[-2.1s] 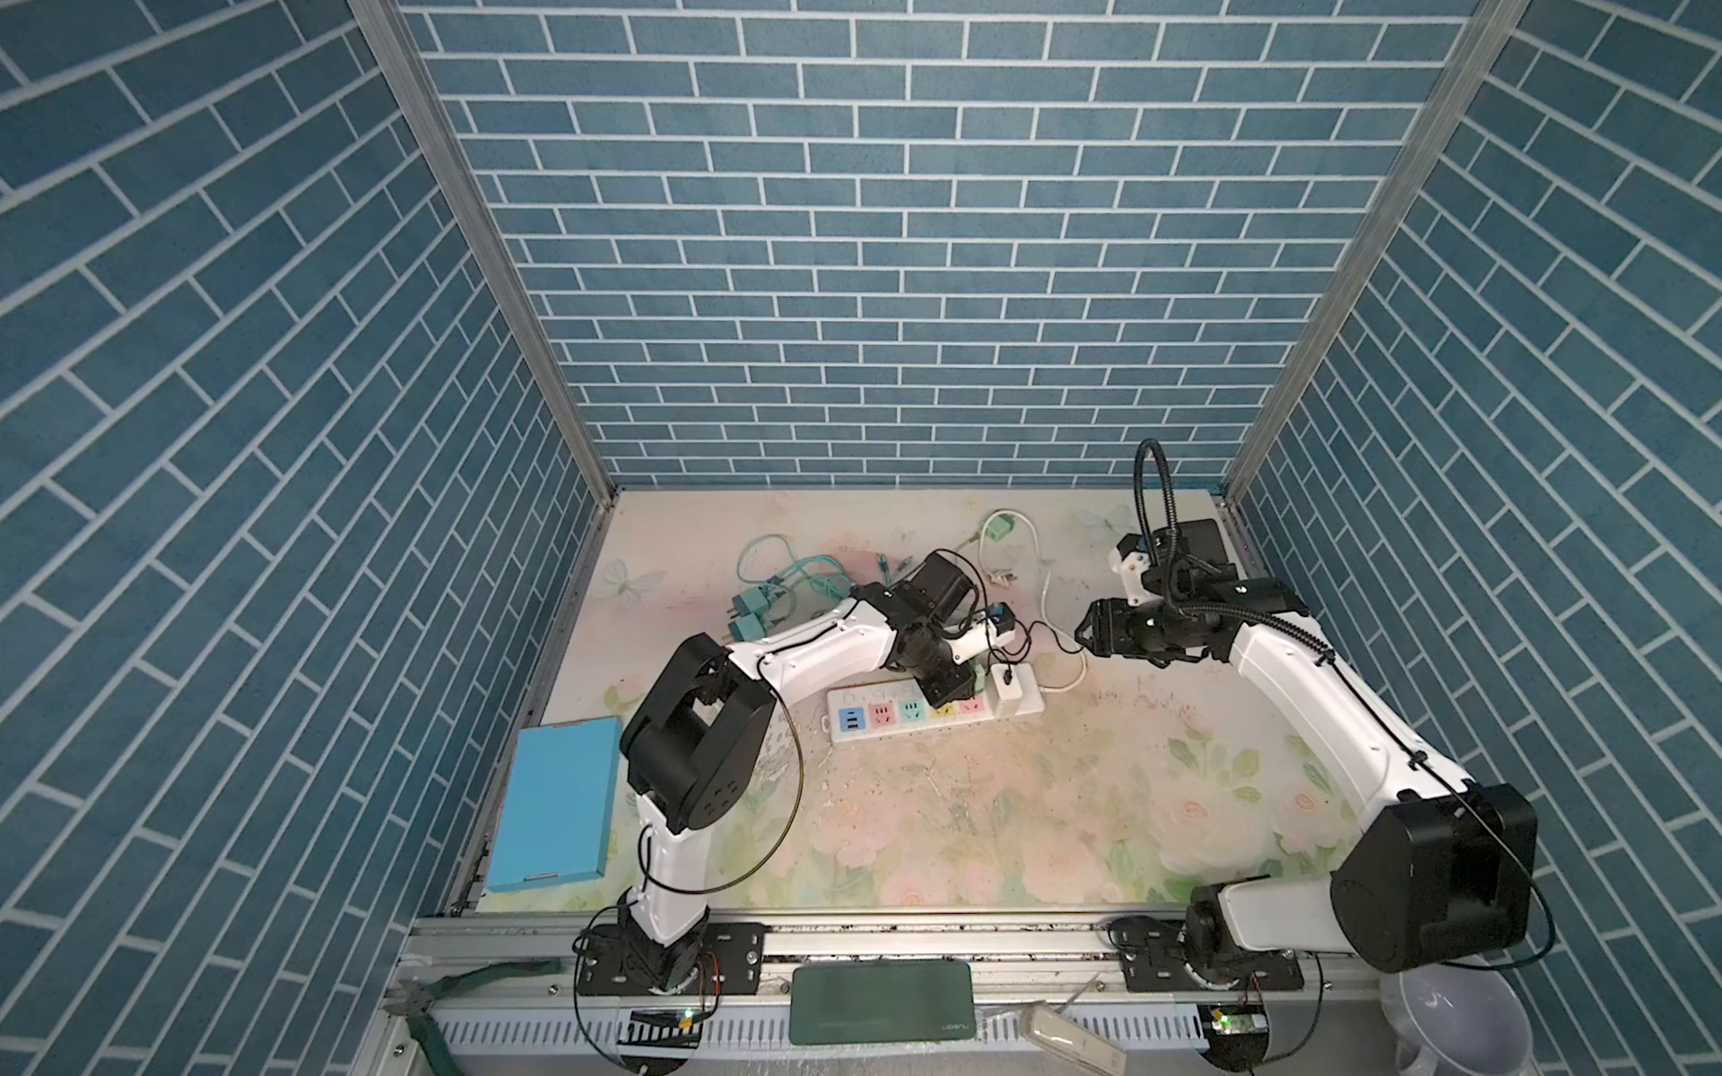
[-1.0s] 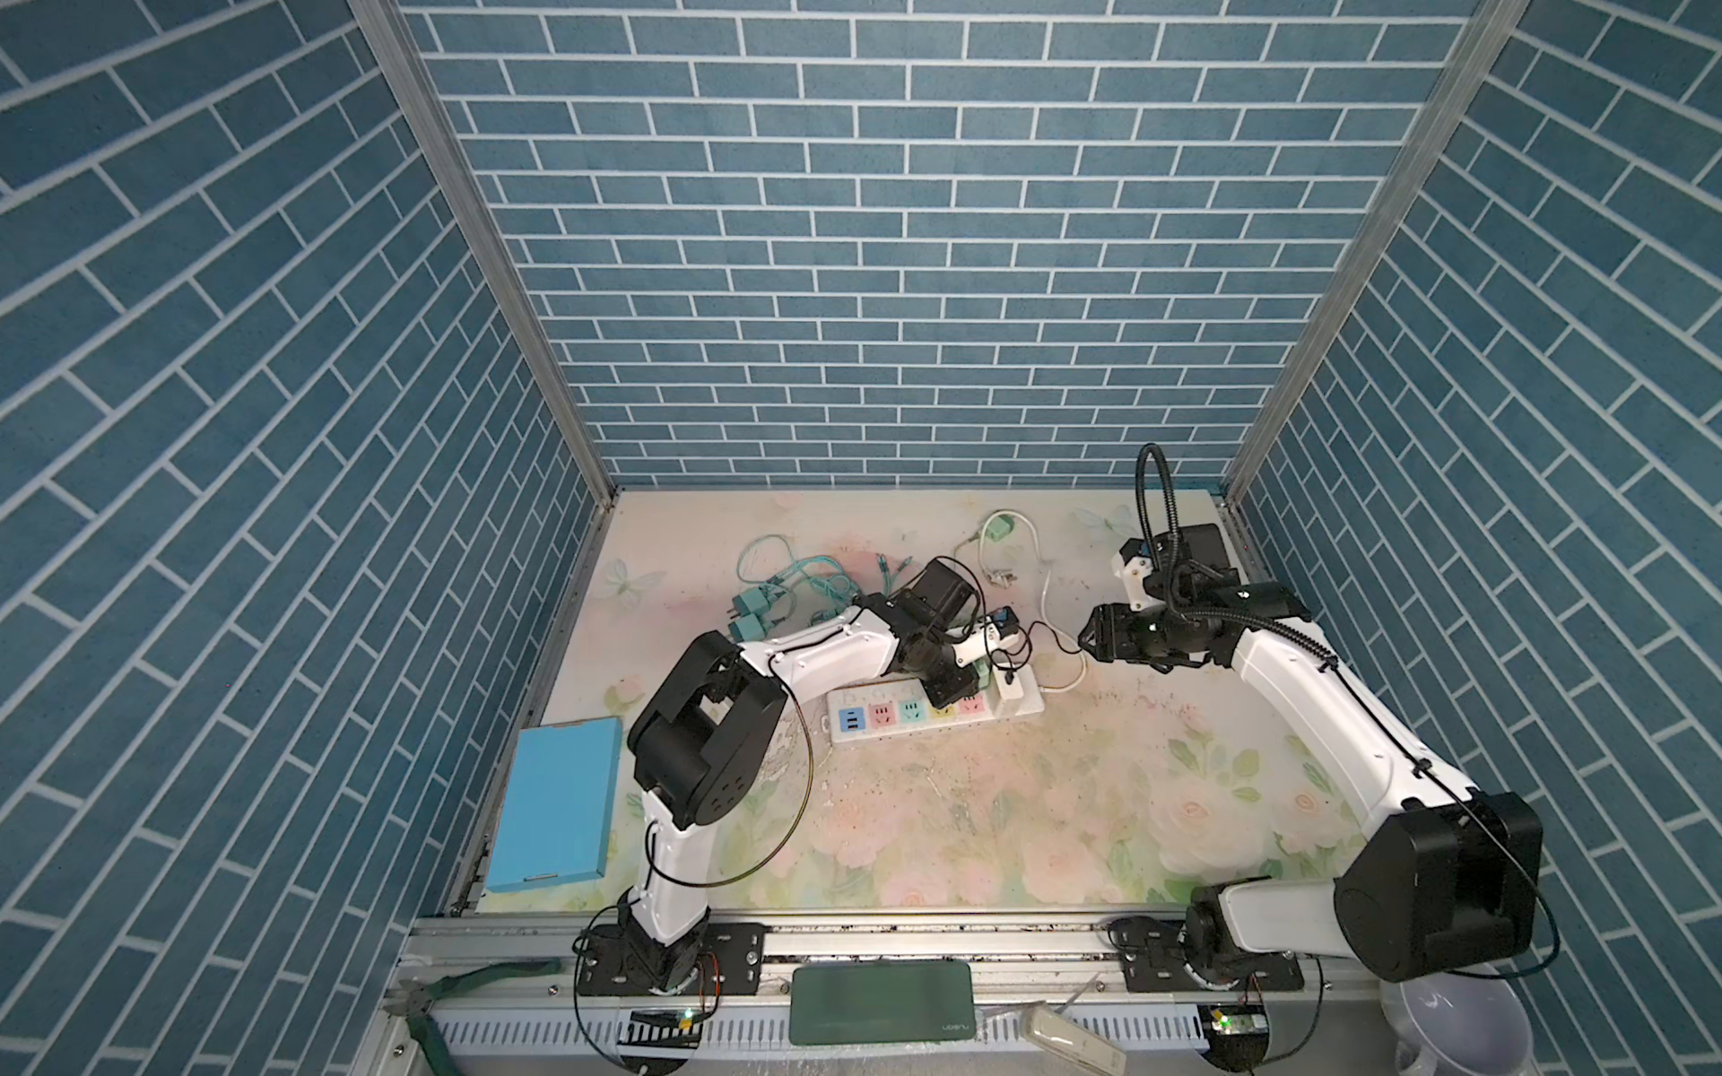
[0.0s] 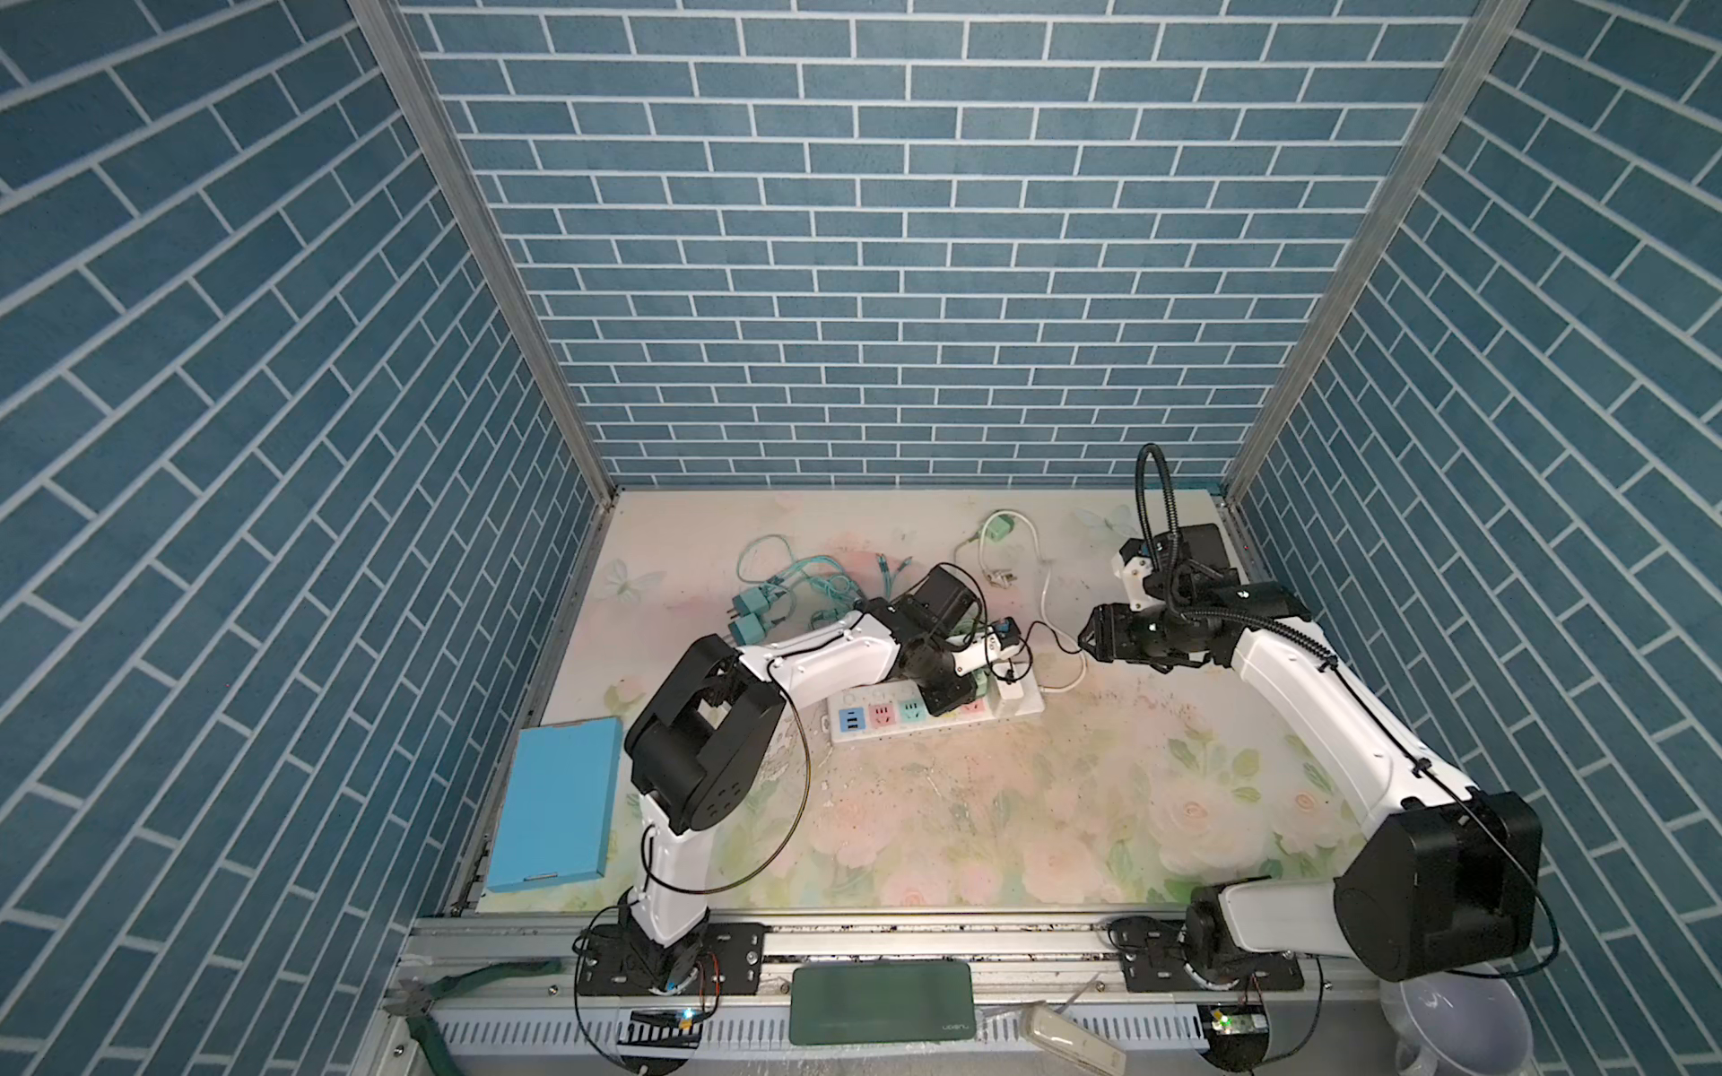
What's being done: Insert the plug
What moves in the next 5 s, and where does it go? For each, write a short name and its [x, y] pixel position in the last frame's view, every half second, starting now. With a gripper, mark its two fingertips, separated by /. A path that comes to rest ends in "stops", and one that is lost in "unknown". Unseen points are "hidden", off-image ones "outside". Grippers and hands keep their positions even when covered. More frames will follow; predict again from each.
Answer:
robot's left gripper: [964, 685]/[971, 700] [963, 687]/[971, 703] [966, 687]/[974, 702] [965, 686]/[973, 701] [957, 668]/[974, 697] [940, 670]/[961, 704] [912, 688]/[935, 726] [870, 638]/[901, 671] [842, 611]/[877, 641] [839, 604]/[874, 632] [833, 603]/[868, 630]
robot's right gripper: [1082, 640]/[1121, 643] [1082, 641]/[1121, 644] [1082, 641]/[1121, 644] [1083, 642]/[1122, 646] [1082, 642]/[1122, 646] [1080, 643]/[1121, 646] [1052, 597]/[1089, 601] [988, 533]/[1018, 532] [985, 524]/[1014, 521] [980, 528]/[1006, 525] [963, 519]/[983, 518]

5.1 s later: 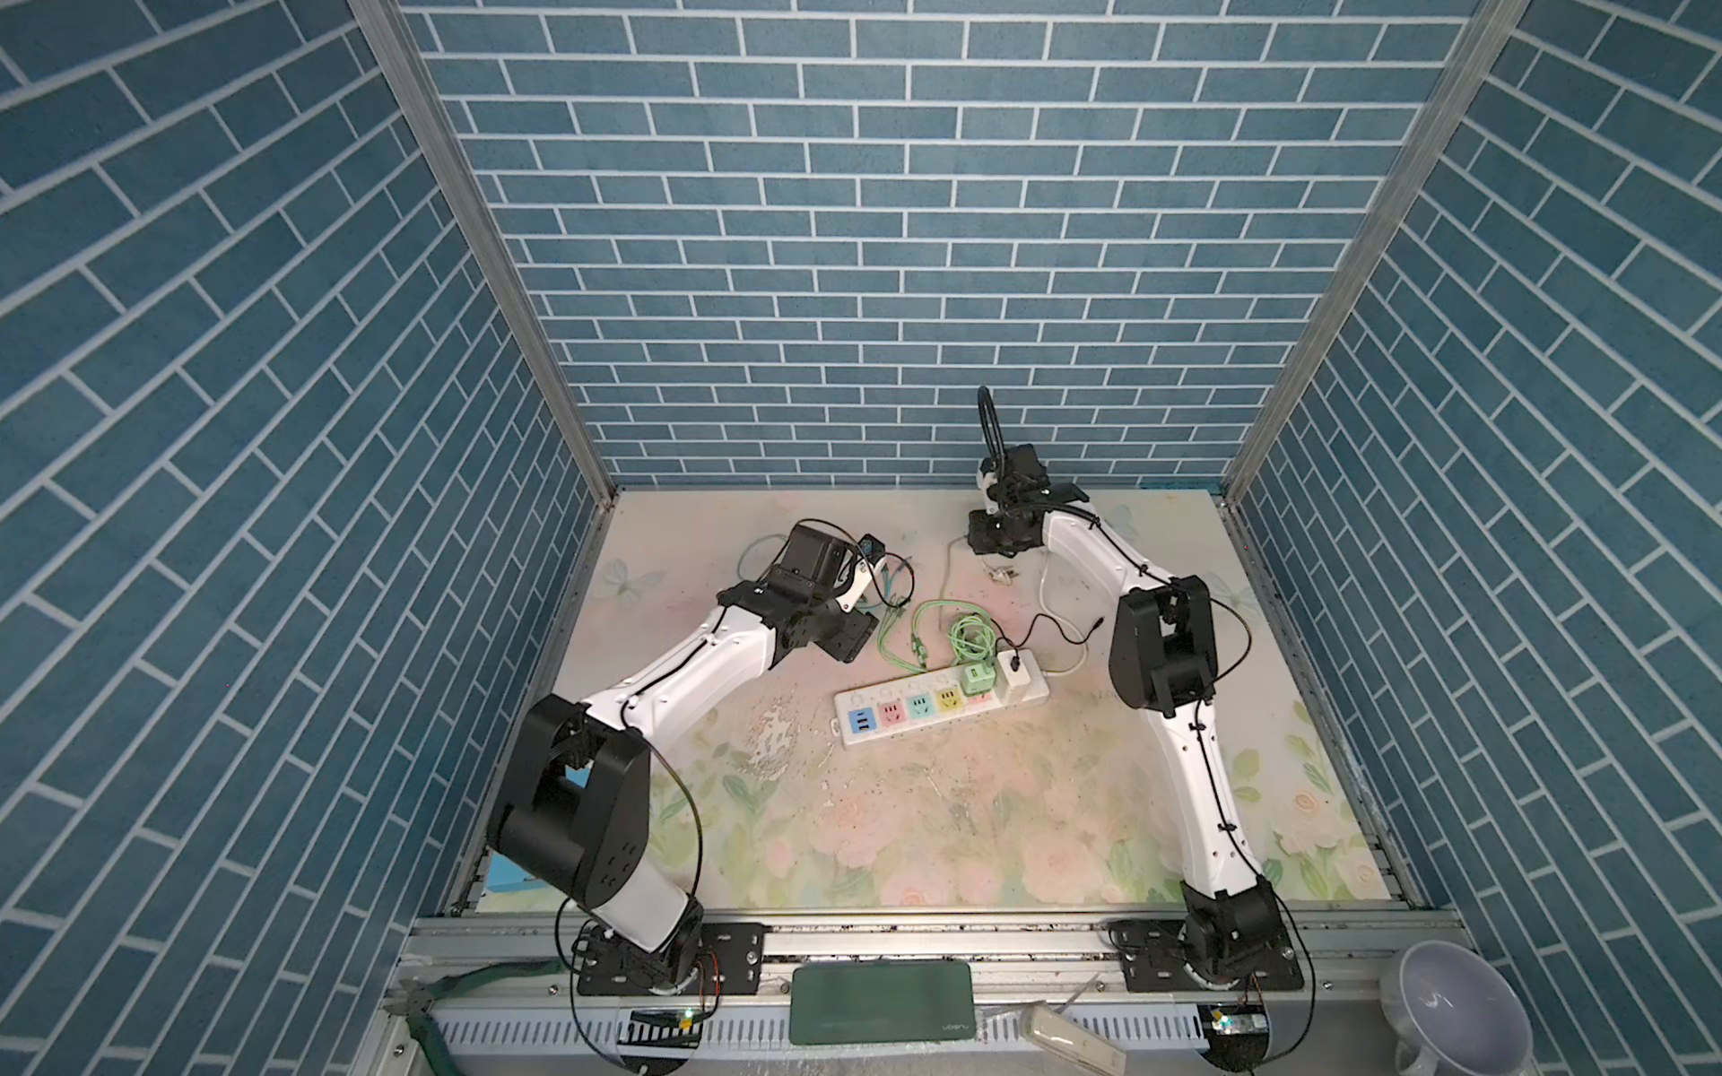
green charger with long cable: hidden hidden hidden [995, 525] [995, 525] [995, 525] [995, 525] [995, 525] [995, 525] [993, 546] [1005, 578]
white power cord plug: [1001, 573] [1001, 573] [1001, 573] hidden [1092, 594] [1106, 594] stops
robot's right gripper: [966, 539]/[985, 537] [973, 566]/[992, 563] [981, 570]/[1001, 566] [1003, 578]/[1019, 574] [1078, 594]/[1100, 594] [1051, 518]/[1081, 519] [994, 518]/[1024, 517] [991, 504]/[1023, 511] [982, 504]/[1009, 513] [974, 524]/[998, 531] [994, 566]/[1027, 574]

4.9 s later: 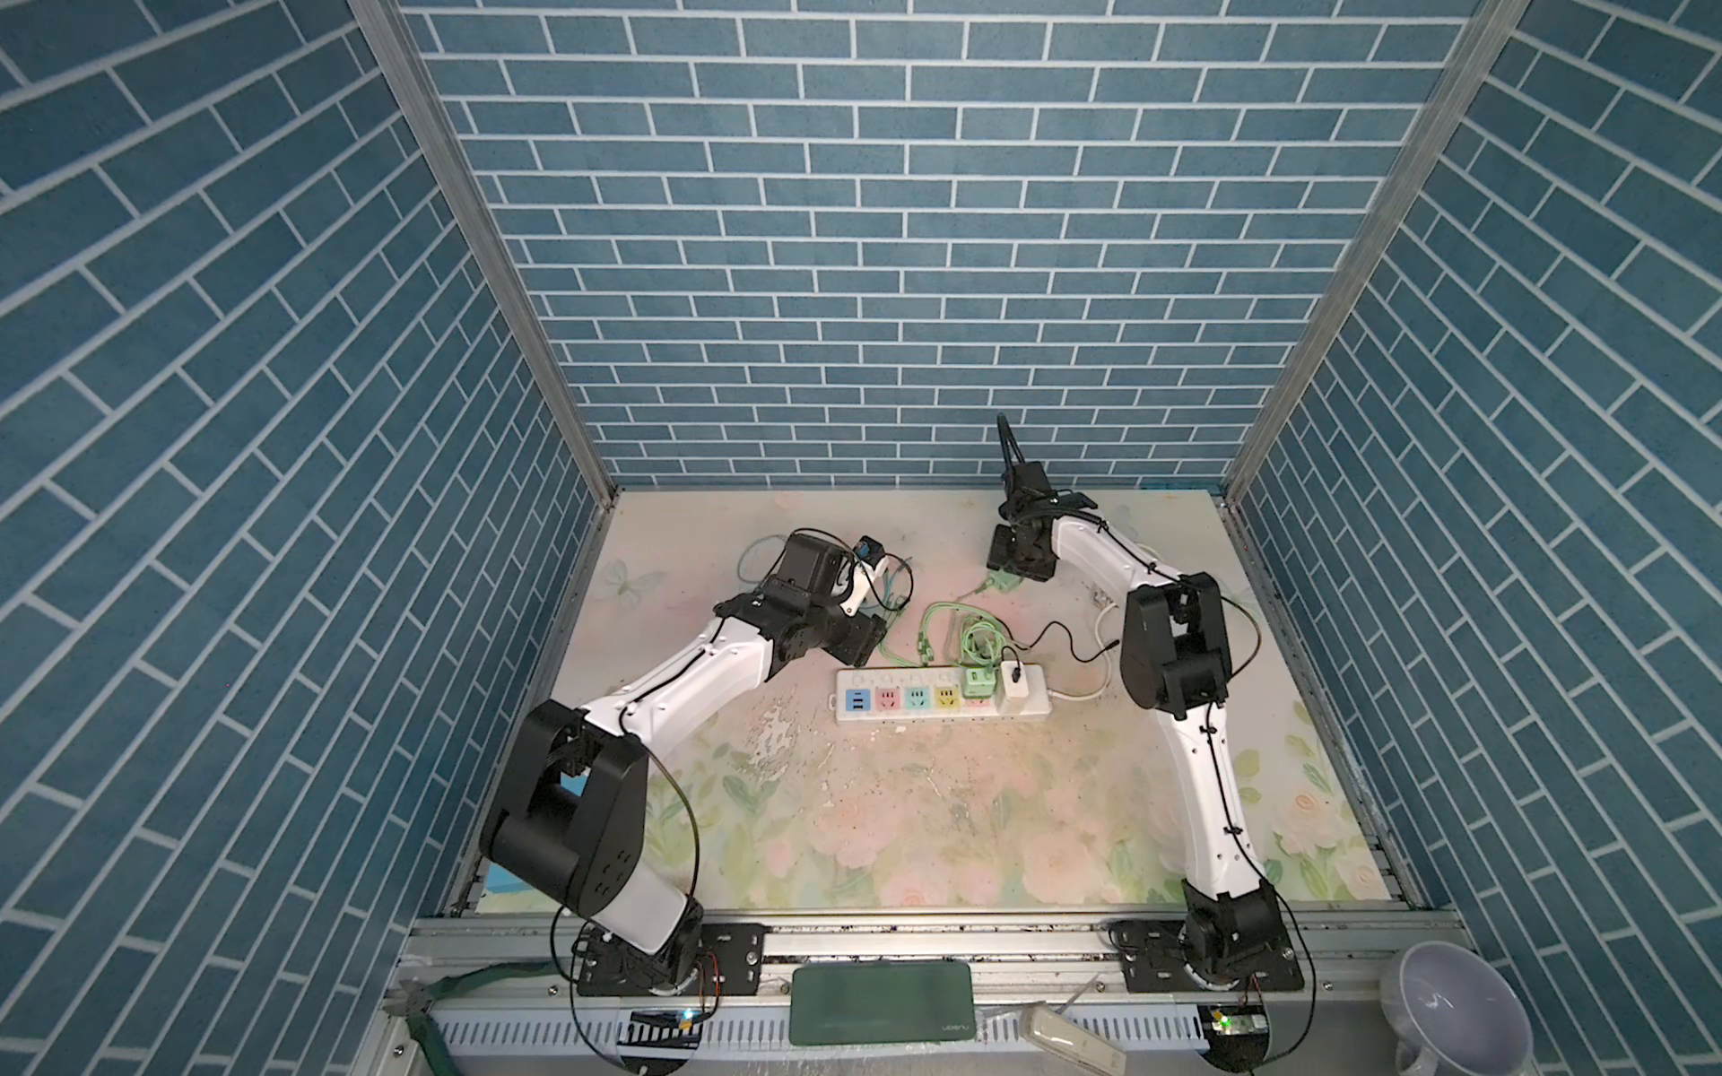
robot's right gripper: [992, 561]/[1021, 568] [999, 550]/[1031, 552] [1017, 577]/[1044, 567] [1024, 547]/[1049, 538] [1021, 561]/[1044, 553] [1028, 588]/[1052, 582] [1031, 581]/[1057, 575] [997, 593]/[1022, 580] [996, 606]/[1021, 591] stops

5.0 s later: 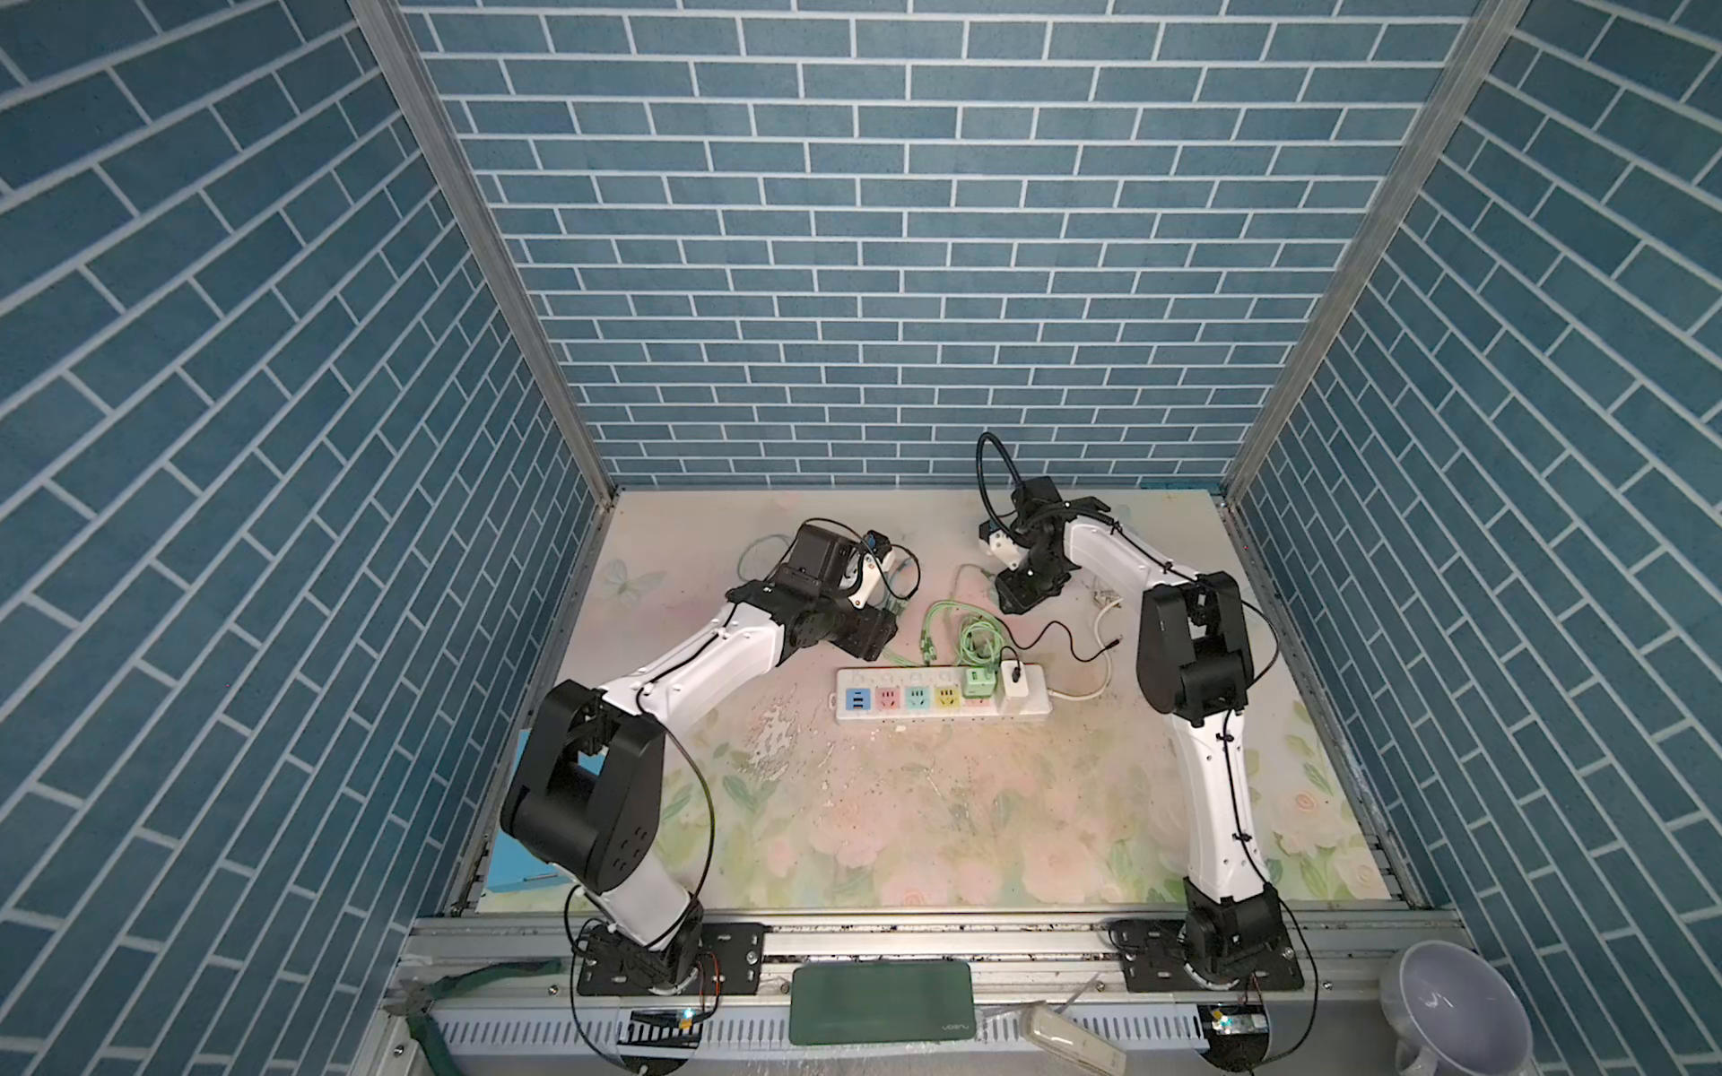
green charger with long cable: [1009, 597] [1009, 589] [1004, 546] [985, 562] [987, 554] [984, 548] [979, 546] [977, 544] [963, 522] [927, 469] [899, 425]
robot's left gripper: [857, 610]/[895, 631] [866, 597]/[905, 615] [896, 565]/[932, 571] [953, 553]/[979, 556] [964, 536]/[986, 537] [965, 531]/[986, 531] [975, 529]/[992, 528] [981, 524]/[993, 523] [967, 510]/[980, 511] [928, 466]/[942, 469] [893, 411]/[908, 415]
robot's right gripper: [1002, 610]/[1020, 598] [1004, 600]/[1023, 589] [1000, 550]/[1021, 541] [981, 565]/[1003, 557] [982, 557]/[1004, 550] [981, 551]/[1002, 544] [977, 552]/[998, 545] [973, 550]/[994, 543] [987, 542]/[1019, 533] [1029, 545]/[1063, 539] [1035, 554]/[1071, 548]

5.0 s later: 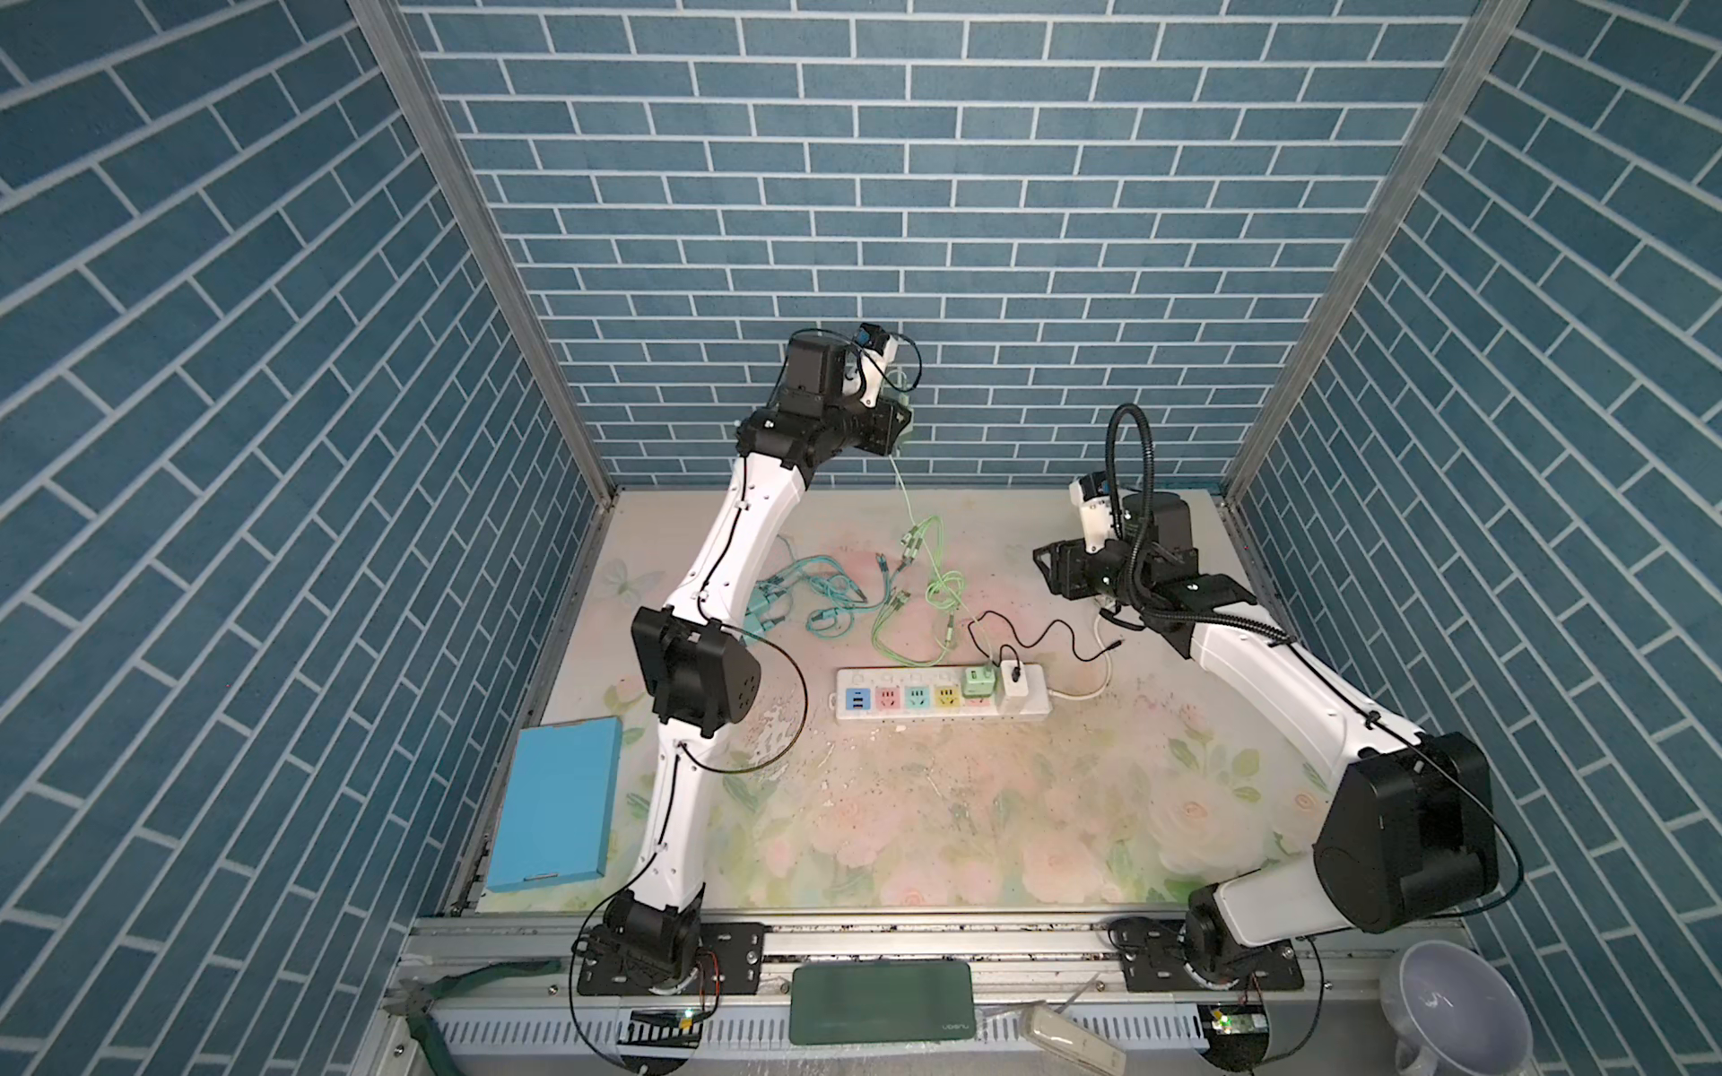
white power strip: [942, 691] [942, 691] [942, 691] [942, 691] [946, 686] [963, 664] stops
green charger with long cable: [899, 425] hidden hidden hidden [873, 466] [914, 553] [939, 589] [964, 625] [970, 638] [972, 644] [974, 651]
robot's left gripper: [893, 411]/[908, 415] [856, 408]/[872, 412] [809, 403]/[826, 406] [814, 409]/[831, 412] [881, 450]/[895, 455] [912, 541]/[924, 546] [965, 580]/[977, 587] [974, 608]/[985, 617] [977, 628]/[987, 639] stops
robot's right gripper: [1035, 554]/[1071, 548] [1019, 565]/[1054, 557] [955, 615]/[985, 601] [944, 622]/[974, 608] [996, 602]/[1030, 596] [1024, 584]/[1058, 589] [1013, 581]/[1046, 589] [1018, 575]/[1051, 584] [1020, 579]/[1052, 588] [1024, 585]/[1057, 593] [1046, 630]/[1081, 641]

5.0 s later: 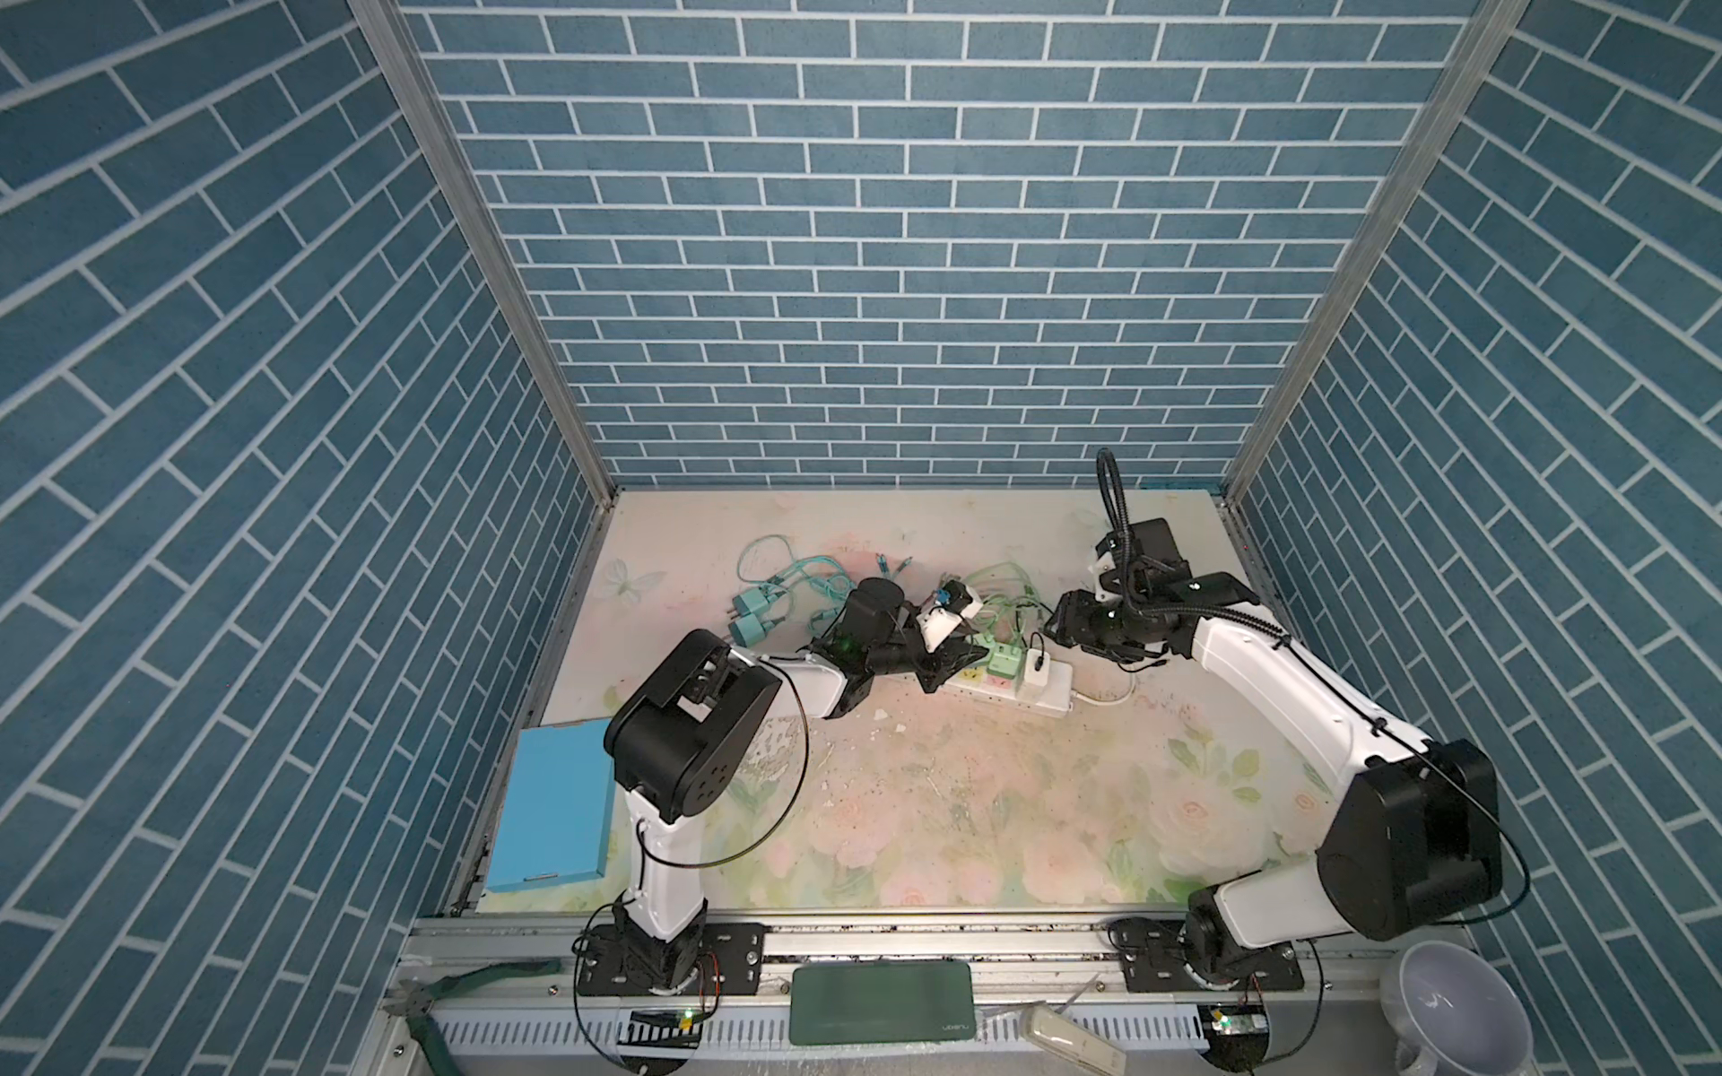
white power strip: [969, 670] [969, 670] [969, 670] [969, 670] [969, 670] [974, 672] [976, 672] [975, 674] [966, 675] [931, 699] [923, 707]
green charger with short cable: [1004, 659] [1004, 659] [1004, 659] [1004, 659] [1004, 659] [1009, 656] [1011, 656] [1010, 656] [1001, 656] [963, 670] [958, 678]
green charger with long cable: [974, 651] [974, 650] [974, 646] [972, 646] [973, 646] [980, 649] [984, 653] [979, 660] [969, 662] [942, 675] [931, 686]
robot's left gripper: [979, 637]/[986, 651] [978, 640]/[985, 654] [974, 634]/[982, 647] [970, 631]/[978, 644] [970, 635]/[978, 648] [982, 638]/[989, 651] [994, 637]/[1002, 650] [980, 658]/[988, 671] [965, 651]/[974, 664] [945, 666]/[955, 680] [931, 685]/[941, 700]
robot's right gripper: [1046, 630]/[1081, 641] [1044, 702]/[1076, 715] [1028, 688]/[1061, 698] [1022, 679]/[1050, 686] [1026, 678]/[1046, 681] [1034, 675]/[1054, 673] [1031, 681]/[1056, 680] [1032, 684]/[1053, 682] [1022, 682]/[1042, 680] [988, 695]/[1007, 689] [983, 705]/[1001, 699]

